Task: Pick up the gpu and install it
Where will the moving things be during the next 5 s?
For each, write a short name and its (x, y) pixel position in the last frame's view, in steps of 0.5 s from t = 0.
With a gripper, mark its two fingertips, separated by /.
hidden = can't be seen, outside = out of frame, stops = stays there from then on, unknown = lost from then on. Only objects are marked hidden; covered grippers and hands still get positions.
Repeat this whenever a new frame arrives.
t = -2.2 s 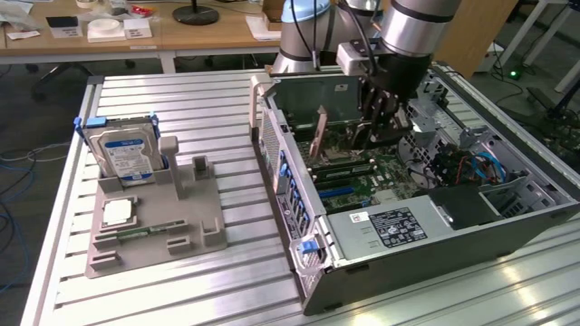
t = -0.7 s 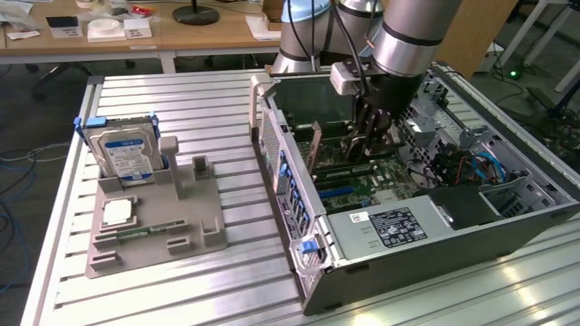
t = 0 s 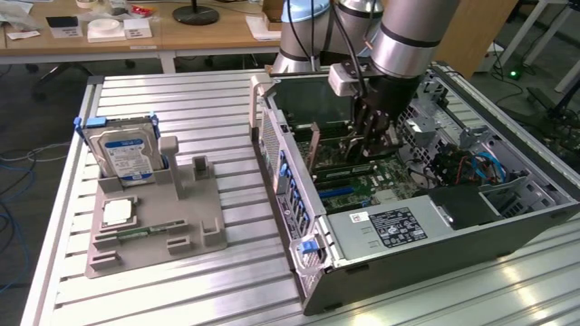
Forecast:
graphics card: (353, 151) (352, 155) (350, 157) (350, 159) (348, 163) (347, 165) (346, 167) (345, 168) (344, 170) stops
gripper: (357, 153)/(361, 161) (356, 156)/(360, 163) (354, 159)/(358, 166) (353, 160)/(357, 168) (351, 163)/(356, 171) (350, 166)/(354, 174) (350, 167)/(354, 174) (349, 168)/(353, 175) (347, 171)/(351, 178) stops

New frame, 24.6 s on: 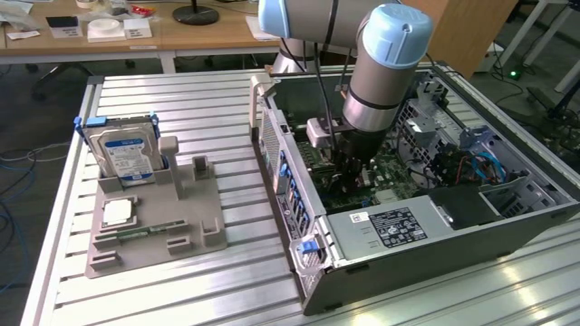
gripper: (337, 188)/(341, 196) (337, 188)/(340, 196) (337, 187)/(341, 195) (338, 180)/(344, 193) (340, 172)/(347, 185) (343, 164)/(350, 177) (344, 163)/(350, 176) (346, 167)/(348, 172) stops

